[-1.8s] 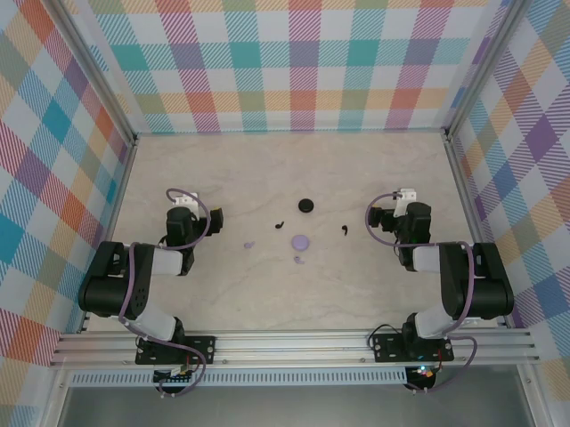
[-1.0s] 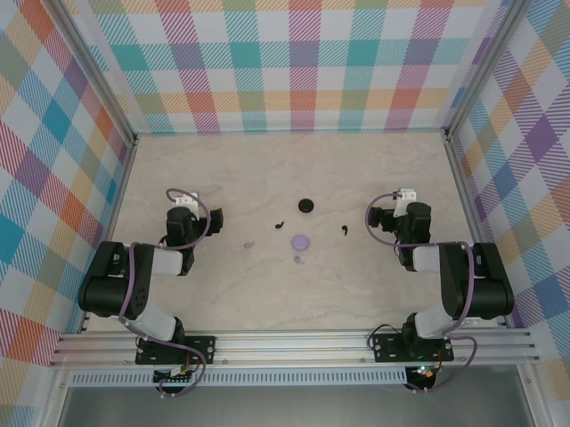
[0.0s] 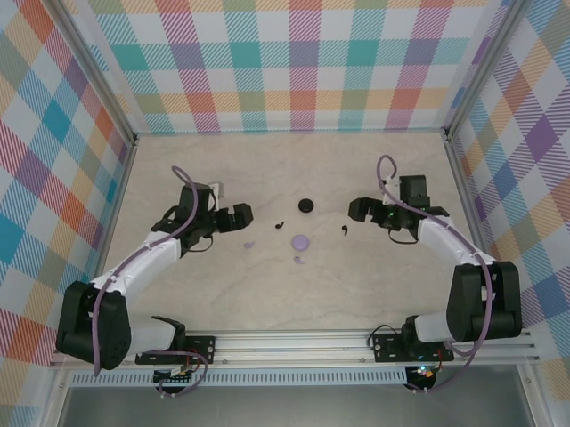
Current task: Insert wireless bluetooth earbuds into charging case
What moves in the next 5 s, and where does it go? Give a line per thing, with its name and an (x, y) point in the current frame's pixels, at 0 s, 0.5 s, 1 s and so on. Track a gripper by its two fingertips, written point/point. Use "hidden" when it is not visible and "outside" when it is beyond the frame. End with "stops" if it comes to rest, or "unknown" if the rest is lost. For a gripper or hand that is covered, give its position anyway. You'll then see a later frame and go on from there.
robot's left gripper: (220, 216)/(247, 214) (263, 229)/(279, 228) (283, 229)/(295, 228) (291, 231)/(301, 230) (290, 242)/(299, 241) (292, 237)/(299, 236) (288, 233)/(296, 232) (290, 234)/(298, 233) (284, 242)/(292, 242) (283, 243)/(293, 242) (286, 229)/(296, 229)
robot's right gripper: (353, 210)/(378, 214) (319, 236)/(336, 236) (315, 242)/(325, 243) (308, 240)/(315, 241) (303, 234)/(309, 234) (309, 228)/(314, 229) (310, 238)/(315, 238) (309, 244)/(312, 245) (304, 236)/(307, 237) (305, 232)/(309, 232) (309, 243)/(315, 243)

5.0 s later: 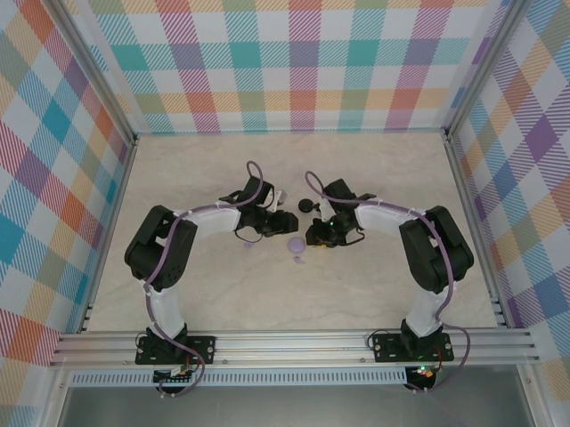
purple charging case: (297, 245) (295, 245) (294, 249) (293, 249) (293, 251) (292, 252) (290, 249) (287, 233) (283, 218) (282, 204) (291, 196)
robot's left gripper: (285, 229)/(296, 229) (287, 240)/(297, 239) (286, 246)/(295, 245) (279, 243)/(292, 242) (278, 246)/(290, 244) (281, 248)/(291, 245) (285, 247)/(293, 245) (288, 248)/(295, 245) (286, 239)/(290, 238) (275, 200)/(278, 201) (289, 190)/(291, 193)
robot's right gripper: (309, 242)/(315, 243) (303, 244)/(308, 245) (303, 241)/(307, 242) (302, 240)/(310, 242) (299, 242)/(306, 244) (299, 246)/(305, 248) (299, 246)/(303, 248) (298, 245)/(302, 247) (301, 234)/(310, 236) (310, 208)/(320, 204) (308, 206)/(310, 198)

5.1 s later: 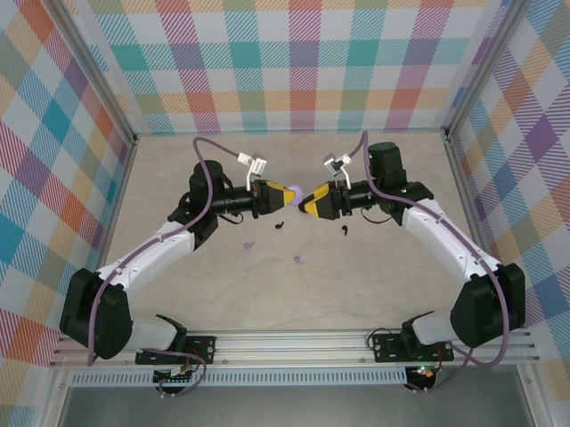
purple charging case: (293, 195) (297, 199) (297, 200) (297, 197) (297, 199) (297, 200) (298, 200) (299, 199) (303, 205) stops
robot's left gripper: (291, 191)/(293, 193) (296, 196)/(297, 199) (294, 195)/(298, 201) (292, 194)/(296, 203) (293, 198)/(296, 205) (295, 201)/(297, 206) (296, 201)/(298, 205) (296, 199)/(298, 203) (300, 204)/(301, 209) stops

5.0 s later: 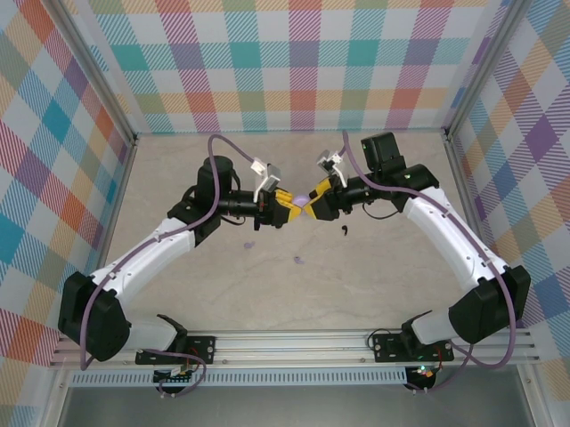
purple charging case: (301, 205) (301, 205) (300, 206) (296, 206) (284, 205) (277, 205) (272, 206) stops
robot's left gripper: (299, 205)/(300, 210) (298, 203)/(298, 209) (298, 209)/(298, 215) (293, 204)/(294, 209) (281, 204)/(282, 209) (271, 207)/(273, 211) stops
robot's right gripper: (307, 206)/(313, 194) (307, 203)/(313, 190) (308, 197)/(316, 185) (316, 199)/(327, 185) (316, 232)/(329, 225) (302, 255)/(312, 250) (294, 255)/(302, 250) (293, 258)/(301, 252) (294, 260)/(303, 254) (299, 257)/(304, 254) (312, 241)/(317, 239)

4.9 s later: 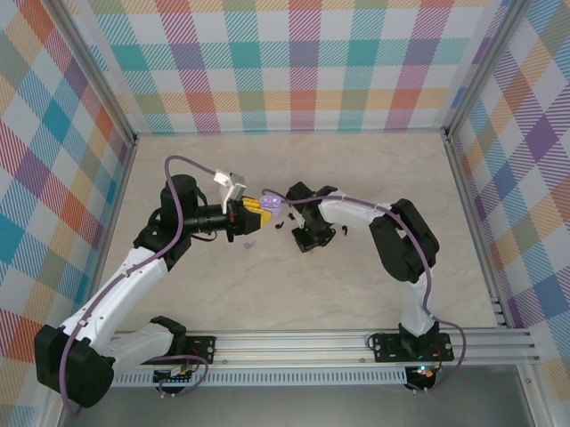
purple charging case: (271, 207) (271, 207) (271, 208) (271, 208) (271, 208) (270, 207) (269, 206) (272, 203) (276, 201) (279, 199) (285, 196)
robot's left gripper: (266, 208)/(268, 213) (266, 208)/(268, 213) (266, 209)/(268, 214) (266, 209)/(268, 214) (266, 209)/(268, 214) (266, 208)/(268, 213) (265, 207)/(267, 211) (268, 207)/(270, 211) (270, 201)/(272, 204) (278, 202)/(280, 206) (284, 197)/(287, 201)
robot's right gripper: (308, 246)/(312, 244) (314, 234)/(324, 231) (315, 236)/(325, 230) (317, 235)/(324, 231) (318, 234)/(322, 231) (323, 229)/(327, 227) (326, 217)/(330, 217) (320, 200)/(324, 200) (312, 184)/(315, 183) (302, 177)/(305, 175) (293, 180)/(296, 178)

